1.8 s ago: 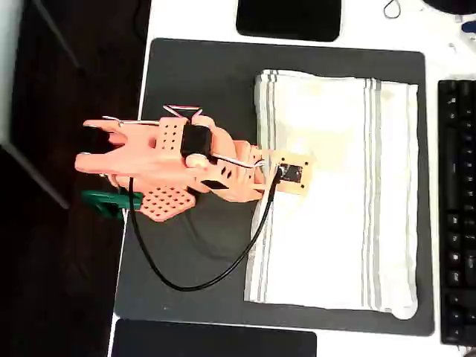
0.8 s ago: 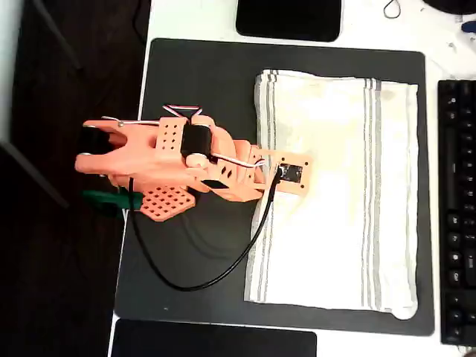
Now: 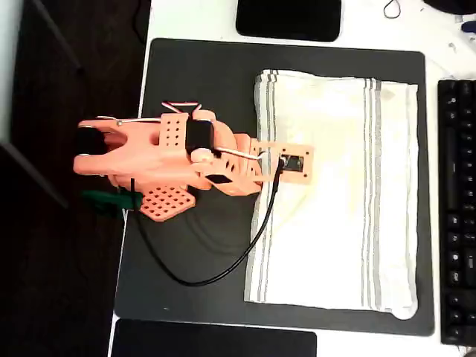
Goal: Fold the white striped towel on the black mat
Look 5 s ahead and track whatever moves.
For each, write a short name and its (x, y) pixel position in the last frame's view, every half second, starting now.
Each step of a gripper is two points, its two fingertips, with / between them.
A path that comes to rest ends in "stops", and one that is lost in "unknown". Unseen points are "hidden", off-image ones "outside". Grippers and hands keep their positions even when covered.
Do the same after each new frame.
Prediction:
orange robot gripper: (280, 179)/(281, 174) (289, 147)/(289, 140) (309, 121)/(308, 109) (329, 96)/(327, 79) (339, 91)/(339, 71) (346, 91)/(346, 77) (355, 101)/(355, 95) (364, 130)/(365, 124) (350, 190)/(353, 184) (346, 219)/(348, 213) (348, 198)/(351, 192)

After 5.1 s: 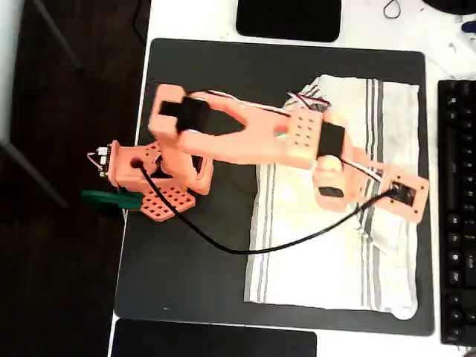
orange robot gripper: (349, 193)/(351, 187) (363, 219)/(366, 214) (353, 219)/(357, 216) (358, 193)/(362, 188) (365, 157)/(368, 151) (369, 102)/(371, 96) (361, 83)/(361, 76) (350, 91)/(350, 74) (343, 93)/(343, 71) (344, 91)/(345, 83) (347, 82)/(348, 76)

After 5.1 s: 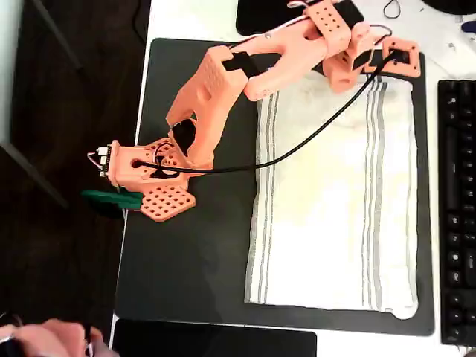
white striped towel: (334, 191) (335, 192) (335, 199) (339, 208) (340, 216) stops
orange robot gripper: (347, 80)/(348, 74) (357, 89)/(358, 83) (367, 135)/(369, 129) (384, 193)/(386, 187) (382, 249)/(387, 242) (372, 225)/(381, 210) (363, 203)/(376, 189) (355, 184)/(370, 174) (350, 176)/(357, 173) (325, 176)/(331, 173) (307, 162)/(312, 158)

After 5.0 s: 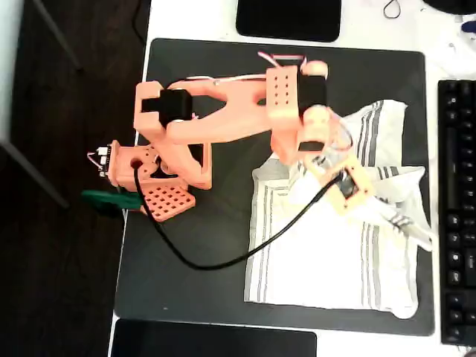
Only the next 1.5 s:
white striped towel: (340, 215) (335, 234) (328, 251) (328, 251)
orange robot gripper: (307, 162)/(312, 158) (275, 230)/(281, 226) (258, 277)/(266, 273) (265, 276)/(277, 269)

